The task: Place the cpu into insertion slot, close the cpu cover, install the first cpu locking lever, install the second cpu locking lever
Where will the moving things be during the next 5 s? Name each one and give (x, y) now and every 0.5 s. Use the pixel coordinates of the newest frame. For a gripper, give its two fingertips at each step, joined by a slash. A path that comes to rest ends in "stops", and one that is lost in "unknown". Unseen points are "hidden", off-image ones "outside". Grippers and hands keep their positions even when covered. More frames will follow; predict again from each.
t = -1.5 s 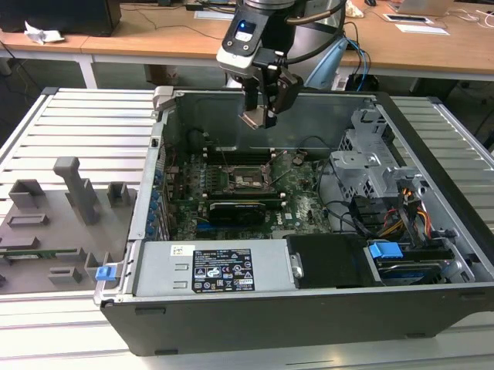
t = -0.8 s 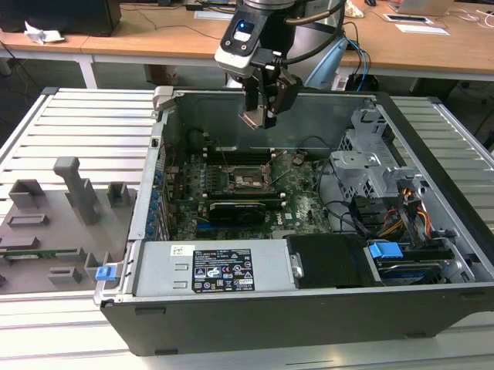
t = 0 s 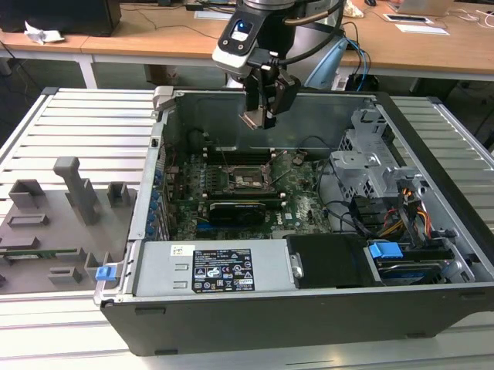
cpu: (254, 118) (254, 118) (254, 119) (254, 119) (253, 119) (253, 122) (252, 124) (252, 126) (252, 129) (252, 131) (252, 133)
gripper: (267, 128)/(253, 113) (267, 128)/(253, 113) (267, 128)/(253, 113) (266, 129)/(253, 114) (266, 130)/(254, 115) (264, 132)/(254, 117) (263, 134)/(254, 118) (262, 135)/(254, 119) (262, 138)/(254, 122) (261, 142)/(256, 125) (260, 144)/(257, 128)

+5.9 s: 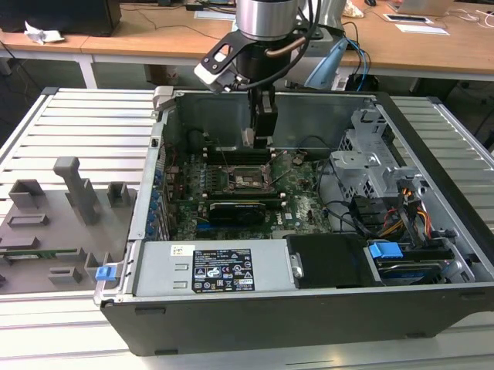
cpu: (252, 137) (252, 139) (252, 140) (252, 142) (252, 144) (252, 145) (252, 147) stops
gripper: (260, 148)/(257, 131) (259, 149)/(257, 133) (259, 151)/(257, 134) (259, 153)/(256, 137) (259, 154)/(256, 138) (258, 156)/(256, 139) (258, 157)/(256, 141) stops

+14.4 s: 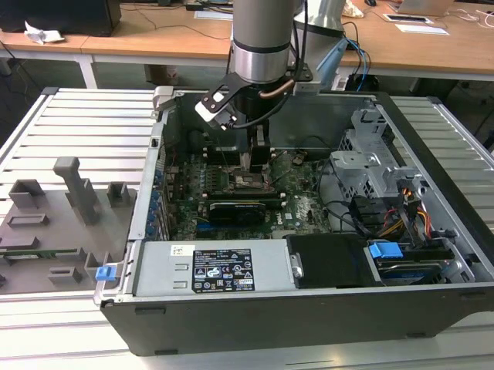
cpu: (249, 163) (249, 165) (249, 167) (249, 169) (249, 170) stops
gripper: (256, 172)/(254, 156) (255, 176)/(253, 160) (255, 178)/(253, 161) (255, 179)/(253, 162) (255, 180)/(253, 164) (254, 179)/(253, 163) (254, 180)/(252, 164) stops

